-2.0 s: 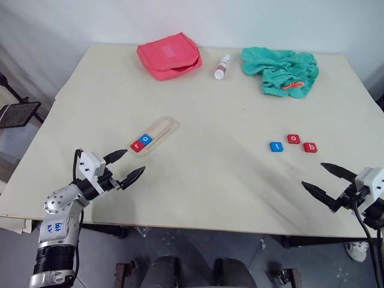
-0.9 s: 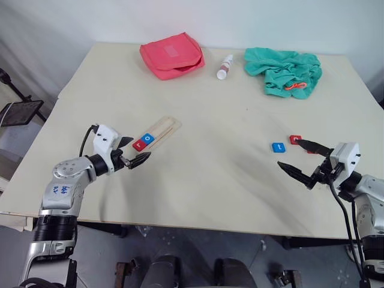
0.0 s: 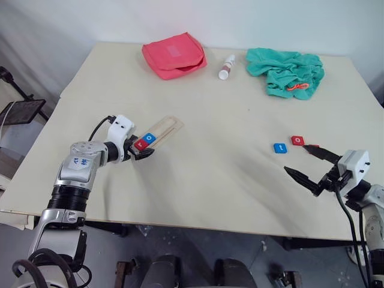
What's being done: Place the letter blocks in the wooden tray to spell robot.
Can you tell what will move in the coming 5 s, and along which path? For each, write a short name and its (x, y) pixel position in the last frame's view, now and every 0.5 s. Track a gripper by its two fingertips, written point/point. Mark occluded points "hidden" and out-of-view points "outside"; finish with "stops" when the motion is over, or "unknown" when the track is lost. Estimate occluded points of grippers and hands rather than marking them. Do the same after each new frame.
wooden tray: (158, 136) (159, 136) (183, 142) (229, 167) (239, 178) (240, 180) (240, 180) (239, 180) (238, 179) stops
red letter r block: (141, 145) (142, 145) (162, 148) (205, 165) (216, 175) (215, 176) (215, 176) (214, 176) (214, 176) stops
blue letter o block: (149, 139) (150, 139) (172, 145) (218, 164) (228, 175) (227, 177) (228, 177) (227, 177) (226, 176) stops
left gripper: (139, 137)/(155, 149) (141, 138)/(155, 150) (163, 140)/(173, 157) (210, 157)/(213, 178) (221, 169)/(223, 188) (221, 166)/(223, 191) (203, 126)/(210, 153) (183, 144)/(188, 173) (179, 160)/(181, 191) (179, 155)/(182, 184) (182, 156)/(185, 184)
right gripper: (284, 167)/(302, 146) (284, 165)/(304, 145) (285, 165)/(304, 145) (287, 182)/(304, 159) (298, 182)/(316, 159) (298, 181)/(318, 158) (301, 175)/(325, 159) (299, 168)/(326, 161) (290, 163)/(317, 159) (292, 164)/(319, 161) (301, 151)/(328, 149)

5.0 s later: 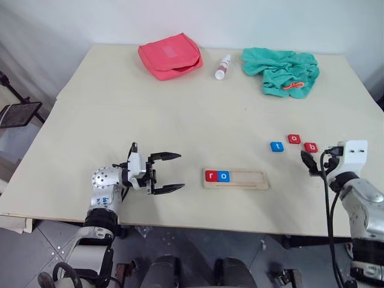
red letter b block: (311, 148) (311, 148) (314, 150) (311, 157) (301, 167) (290, 177) (290, 178) (292, 178) (290, 176) (254, 174) (240, 173)
left gripper: (182, 156)/(185, 184) (182, 159)/(186, 189) (180, 158)/(185, 188) (179, 157)/(183, 187) (175, 156)/(178, 186) (172, 155)/(173, 185) (177, 155)/(179, 185) (176, 160)/(179, 191) (175, 163)/(178, 193) (175, 166)/(178, 196) (173, 166)/(178, 197)
right gripper: (301, 151)/(328, 149) (300, 149)/(323, 145) (306, 148)/(322, 147) (302, 154)/(318, 154) (290, 162)/(310, 162) (277, 170)/(302, 170) (287, 178)/(305, 161) (280, 187)/(289, 170) (282, 180)/(287, 169) (247, 180)/(249, 167) (234, 179)/(235, 167)

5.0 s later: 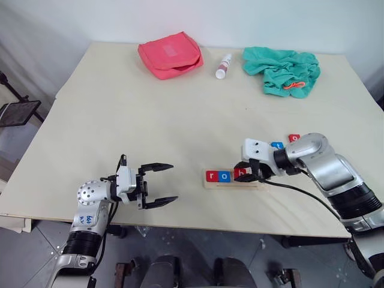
left gripper: (173, 166)/(178, 197) (174, 164)/(179, 195) (175, 164)/(179, 194) (176, 165)/(180, 195) (177, 165)/(182, 196) (178, 165)/(182, 196) (179, 164)/(182, 194) (181, 163)/(183, 193) (182, 163)/(183, 193) (182, 165)/(183, 196) (181, 170)/(183, 201)
right gripper: (234, 179)/(235, 167) (231, 180)/(231, 167) (230, 187)/(229, 164) (234, 179)/(234, 164) (237, 172)/(238, 168) (251, 170)/(256, 167) (273, 169)/(287, 164) (295, 168)/(318, 160) (299, 164)/(324, 156) (292, 144)/(316, 138) (283, 138)/(305, 134)

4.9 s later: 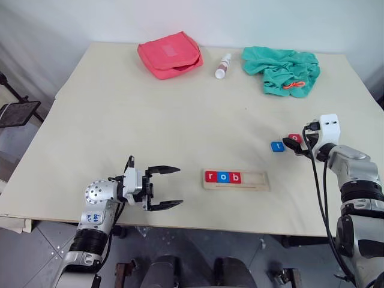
red letter o block: (295, 139) (295, 139) (301, 149) (297, 171) (294, 180) (294, 180) (293, 180) (277, 171) (251, 173) (247, 176) (246, 177)
right gripper: (283, 139)/(306, 133) (287, 138)/(303, 135) (294, 148)/(308, 147) (289, 167)/(304, 167) (284, 178)/(303, 173) (287, 188)/(300, 171) (289, 188)/(296, 173) (275, 178)/(279, 165) (250, 180)/(251, 167) (247, 182)/(246, 169) (245, 186)/(244, 165)

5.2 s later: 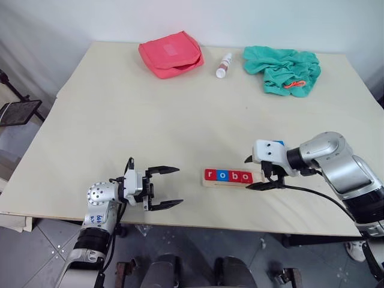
blue letter t block: (278, 145) (278, 146) (278, 145) (281, 147) (279, 146) (278, 145) (278, 145) (287, 163) (291, 178) (288, 182) (285, 182)
left gripper: (180, 169)/(184, 200) (181, 169)/(184, 199) (180, 170)/(183, 200) (180, 170)/(182, 200) (180, 168)/(180, 198) (175, 168)/(175, 199) (174, 171)/(175, 202) (173, 165)/(173, 196) (171, 158)/(171, 189) stops
right gripper: (245, 187)/(244, 162) (244, 186)/(245, 177) (246, 182)/(246, 178) (263, 178)/(270, 164) (277, 163)/(299, 152) (270, 148)/(293, 141) (271, 146)/(286, 142) (280, 162)/(294, 160) (284, 176)/(298, 175) (277, 181)/(296, 179) (275, 184)/(294, 179)

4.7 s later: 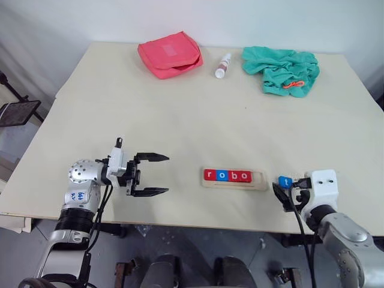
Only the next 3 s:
blue letter t block: (286, 182) (285, 182) (284, 182) (279, 176) (267, 169) (259, 175) (258, 177)
left gripper: (169, 158)/(169, 189) (168, 160)/(168, 191) (168, 162)/(167, 193) (168, 163)/(167, 195) (169, 164)/(168, 195) (170, 165)/(169, 197) (170, 166)/(169, 199)
right gripper: (272, 182)/(296, 180) (276, 185)/(292, 179) (280, 187)/(288, 178) (278, 182)/(282, 170) (266, 176)/(269, 163) (259, 184)/(259, 167) (259, 191)/(257, 166)

